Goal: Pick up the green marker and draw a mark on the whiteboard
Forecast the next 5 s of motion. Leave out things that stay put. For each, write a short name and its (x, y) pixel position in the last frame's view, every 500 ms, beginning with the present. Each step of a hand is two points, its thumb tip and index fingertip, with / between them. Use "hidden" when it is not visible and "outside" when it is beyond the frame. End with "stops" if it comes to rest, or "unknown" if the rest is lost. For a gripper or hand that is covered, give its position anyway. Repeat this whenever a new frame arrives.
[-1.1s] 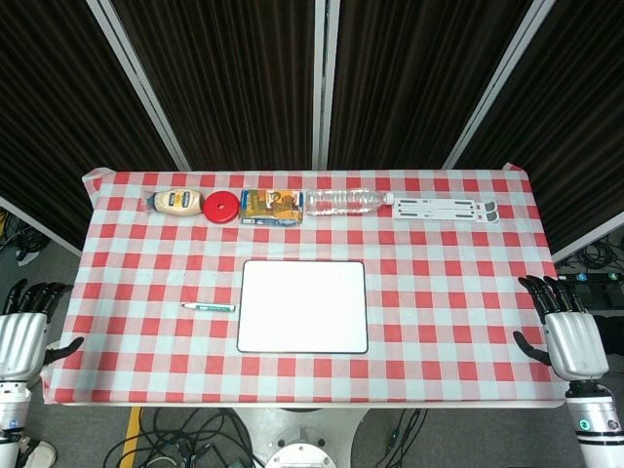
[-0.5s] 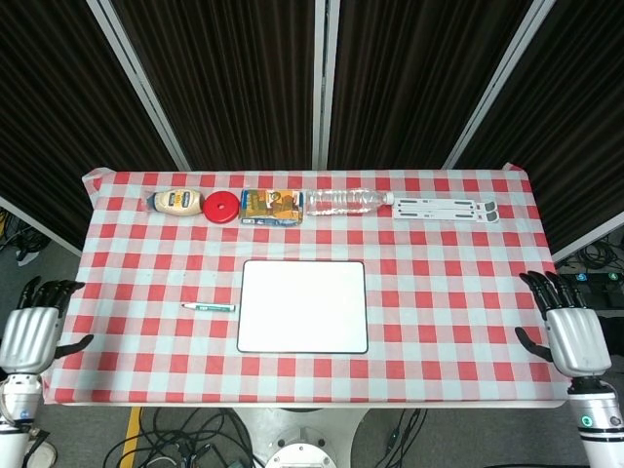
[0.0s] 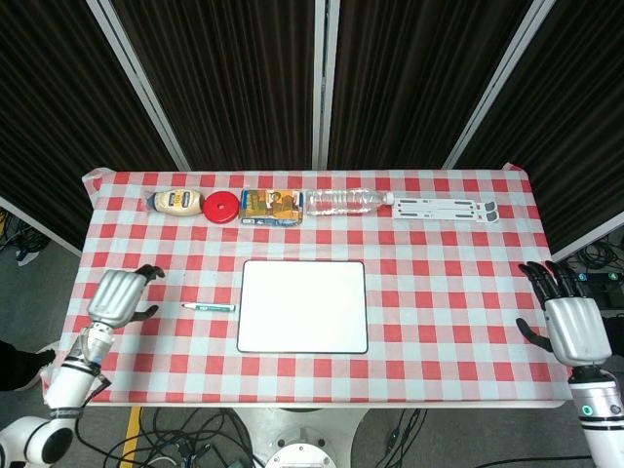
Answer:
green and white marker: (209, 307) (209, 307) (209, 307) (209, 307) (210, 307) (221, 303) (254, 288) (278, 280) (283, 284) (280, 294) (286, 290)
left robot hand: (157, 306)/(164, 275) (198, 310)/(206, 287) (213, 312)/(220, 296) (213, 313)/(217, 301) (215, 311)/(218, 301) (227, 306)/(228, 294) (261, 290)/(256, 278) (286, 282)/(281, 271) (292, 286)/(286, 276) (289, 296)/(283, 286) (293, 292)/(288, 282)
right robot hand: (518, 320)/(519, 265) (518, 321)/(519, 266) (520, 324)/(522, 269) (522, 325)/(525, 271) (524, 327)/(527, 272) (526, 327)/(530, 273) (527, 329)/(532, 275) (525, 331)/(529, 277) (522, 332)/(525, 278) (520, 333)/(523, 279) (527, 334)/(531, 280)

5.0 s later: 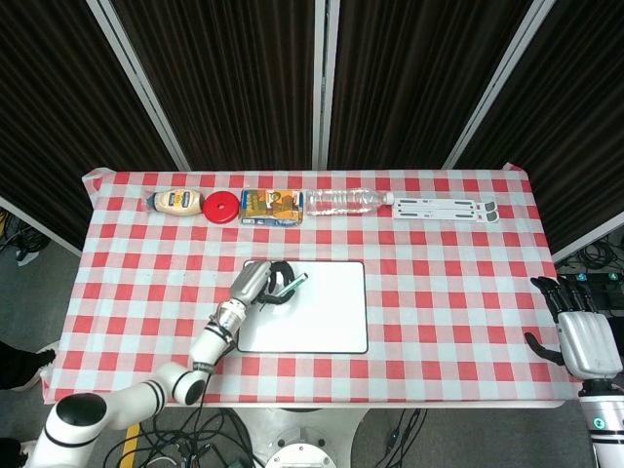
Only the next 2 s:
green and white marker: (286, 290) (288, 293) (298, 290) (261, 277) (210, 274)
left robot hand: (293, 292)/(288, 282) (295, 294)/(290, 285) (306, 292)/(300, 283) (269, 280)/(265, 269) (217, 279)/(222, 259)

